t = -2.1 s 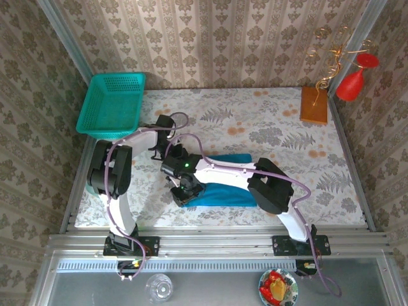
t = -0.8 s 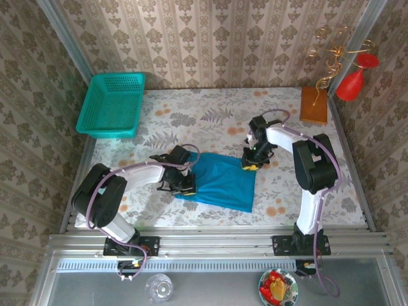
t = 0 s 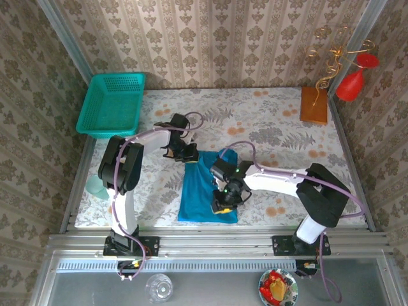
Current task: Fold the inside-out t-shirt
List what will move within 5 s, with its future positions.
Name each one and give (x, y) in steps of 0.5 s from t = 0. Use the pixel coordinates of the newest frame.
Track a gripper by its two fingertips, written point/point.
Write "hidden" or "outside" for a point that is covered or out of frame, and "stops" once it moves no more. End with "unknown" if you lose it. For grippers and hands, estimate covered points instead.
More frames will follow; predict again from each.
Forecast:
robot's left gripper: (195, 161)/(197, 161) (204, 154)/(207, 154) (204, 145)/(211, 149) (203, 149)/(208, 155) (204, 151)/(204, 152) (197, 149)/(197, 149) (196, 148)/(196, 148) (200, 140)/(202, 141) (198, 167)/(199, 167) (199, 173)/(199, 173) (199, 173)/(199, 173)
robot's right gripper: (216, 212)/(222, 211) (234, 159)/(240, 161) (232, 158)/(238, 159) (232, 159)/(239, 160) (230, 159)/(239, 161) (229, 162)/(237, 164) (229, 161)/(238, 163) (231, 156)/(240, 158) (234, 161)/(241, 163) (234, 160)/(240, 161) (233, 160)/(237, 161)

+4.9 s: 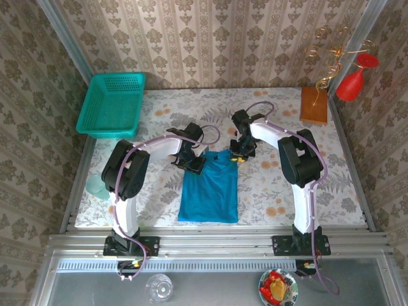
robot's left gripper: (199, 173)/(199, 173) (199, 173)/(199, 173) (199, 172)/(199, 172) (222, 152)/(223, 152) (223, 157)/(224, 157) stops
robot's right gripper: (234, 160)/(237, 161) (232, 160)/(237, 161) (234, 159)/(240, 160) (240, 155)/(246, 157) (239, 156)/(244, 158) (232, 158)/(239, 160) (232, 157)/(234, 158) (231, 154)/(236, 156) (231, 157)/(239, 160) (230, 156)/(236, 159) (230, 156)/(234, 158)

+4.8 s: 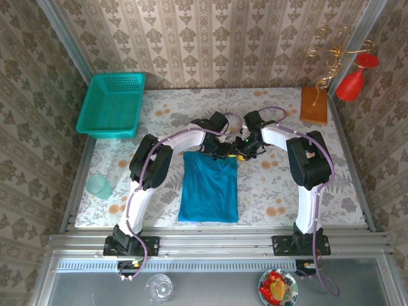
blue t-shirt: (209, 187) (209, 187) (211, 186) (215, 182) stops
robot's left gripper: (224, 158)/(224, 158) (224, 158)/(224, 158) (205, 141)/(210, 141) (182, 155)/(189, 154) (184, 155)/(191, 152) (194, 147)/(195, 147) (192, 148)/(195, 147) (188, 148)/(196, 147) (192, 150)/(200, 150) (189, 144)/(198, 144) (189, 151)/(197, 151)
robot's right gripper: (230, 156)/(235, 158) (232, 157)/(233, 157) (236, 157)/(236, 157) (235, 150)/(235, 150) (235, 150)/(235, 150) stops

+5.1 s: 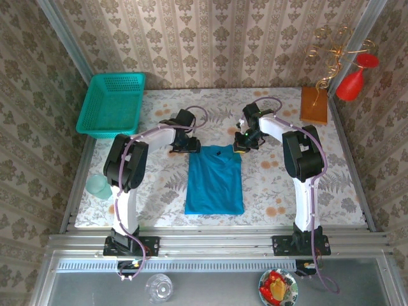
blue t-shirt: (215, 180) (215, 180) (215, 181) (218, 137) (218, 118) (215, 139) (212, 159) (210, 162) stops
robot's left gripper: (189, 151)/(197, 151) (195, 151)/(197, 151) (196, 149)/(197, 149) (191, 99)/(192, 99) (190, 135)/(191, 135) (183, 158)/(184, 158) (192, 144)/(193, 144) (194, 145)/(194, 145) (191, 147)/(192, 147) stops
robot's right gripper: (236, 153)/(237, 153) (236, 153)/(237, 153) (241, 151)/(242, 151) (243, 97)/(244, 98) (241, 136)/(242, 136) (233, 163)/(233, 163) (238, 160)/(238, 160) (237, 159)/(238, 159) (234, 150)/(235, 150) (234, 156)/(239, 157) (222, 158)/(229, 159)

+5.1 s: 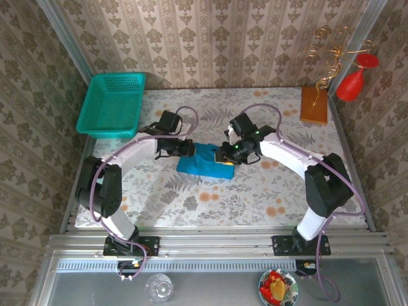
blue t-shirt: (207, 161) (207, 161) (208, 161) (208, 160) (207, 159) (207, 159) (207, 159) (218, 156) (268, 147) (301, 142) (312, 138)
robot's left gripper: (192, 152)/(193, 152) (190, 165)/(190, 165) (192, 149)/(193, 149) (194, 150)/(195, 150) (189, 144)/(194, 143) (182, 154)/(189, 152) (184, 156)/(191, 154) (180, 150)/(186, 147) (174, 151)/(180, 149) (169, 164)/(176, 161) (163, 165)/(171, 162)
robot's right gripper: (218, 161)/(224, 162) (221, 168)/(226, 170) (221, 154)/(227, 156) (223, 156)/(227, 159) (231, 157)/(237, 159) (230, 161)/(238, 165) (228, 160)/(232, 162) (241, 156)/(241, 156) (290, 147)/(290, 147) (323, 143)/(323, 143) (334, 138)/(335, 138)

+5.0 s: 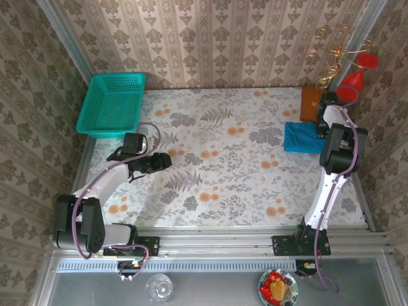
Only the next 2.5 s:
robot's left gripper: (163, 165)/(171, 162) (155, 166)/(164, 163) (132, 161)/(154, 156) (119, 161)/(143, 158) (120, 152)/(143, 151) (124, 147)/(146, 147)
robot's right gripper: (334, 138)/(335, 138) (334, 136)/(341, 136) (310, 134)/(334, 136) (284, 150)/(307, 154) (279, 139)/(301, 142) (275, 140)/(297, 141)

